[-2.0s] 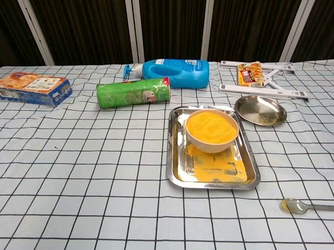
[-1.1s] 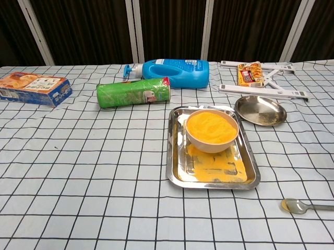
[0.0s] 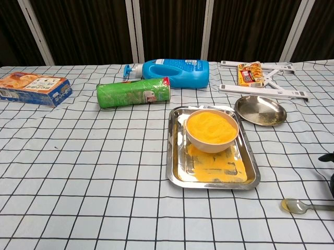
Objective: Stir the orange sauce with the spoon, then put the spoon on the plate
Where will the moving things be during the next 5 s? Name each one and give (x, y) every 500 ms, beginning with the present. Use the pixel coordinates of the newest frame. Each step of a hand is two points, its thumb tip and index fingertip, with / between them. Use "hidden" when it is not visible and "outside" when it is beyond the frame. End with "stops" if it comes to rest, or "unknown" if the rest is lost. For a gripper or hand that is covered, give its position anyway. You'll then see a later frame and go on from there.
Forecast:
clear plastic spoon: (310, 207) (310, 207) (310, 207) (316, 214) (310, 192) (284, 141) (241, 122) (231, 122) (226, 123) stops
right robot hand: (333, 215)/(333, 201) (333, 215)/(333, 203) (333, 214)/(333, 206) (333, 216)/(333, 209) (330, 192)/(329, 185) (307, 142)/(305, 136) (262, 122)/(261, 118) (251, 122)/(250, 117) (250, 123)/(242, 107) (258, 132)/(248, 114) (261, 143)/(250, 124)

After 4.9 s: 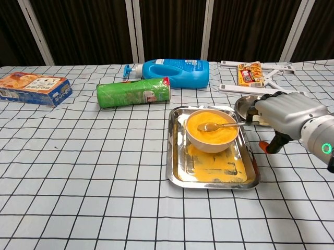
clear plastic spoon: (226, 126) (226, 127) (226, 127) (226, 127) (226, 127) (226, 126) (226, 126) (226, 127) (227, 126) (228, 124) (229, 116)
right robot hand: (260, 143)/(249, 124) (262, 141)/(250, 121) (253, 131)/(241, 111) (246, 133)/(239, 120) (244, 133)/(239, 123) (243, 130)/(240, 123) (243, 128)/(240, 123) (244, 128)/(242, 124) (245, 127)/(244, 123) (246, 124)/(245, 120) (248, 114)/(246, 109)

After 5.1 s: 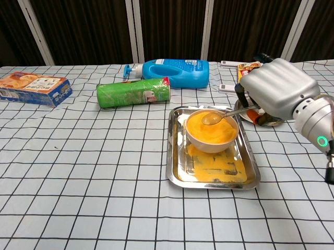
clear plastic spoon: (229, 114) (227, 113) (234, 110) (236, 115) (234, 115) (236, 109) (240, 109) (234, 112) (231, 110) (231, 116) (237, 112)
right robot hand: (248, 111)/(246, 107) (247, 107)/(243, 102) (252, 103)/(248, 99) (251, 109)/(247, 105) (248, 107)/(244, 103) (251, 99)/(247, 95) (253, 100)/(249, 96) (245, 104)/(241, 99) (243, 101)/(240, 97) (244, 107)/(240, 103) (252, 102)/(248, 98)

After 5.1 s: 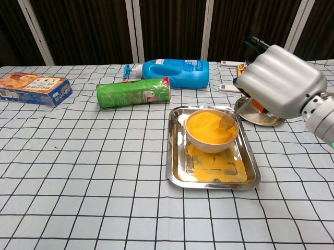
clear plastic spoon: (238, 111) (229, 119) (239, 115) (239, 111) (244, 109) (233, 116) (238, 103) (242, 105) (254, 93) (292, 100) (282, 108)
right robot hand: (253, 101)/(249, 97) (242, 110)/(239, 106) (254, 107)/(250, 102) (255, 99)/(252, 95) (260, 100)/(256, 96) (241, 110)/(237, 106) (250, 93)/(247, 89) (256, 94)/(253, 90) (270, 85)/(268, 79) (307, 95)/(306, 91) (294, 107)/(295, 103)

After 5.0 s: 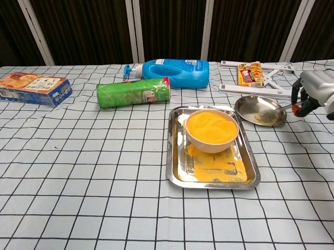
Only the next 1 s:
clear plastic spoon: (281, 109) (278, 118) (277, 120)
right robot hand: (293, 107)/(294, 104) (304, 108)/(300, 77) outside

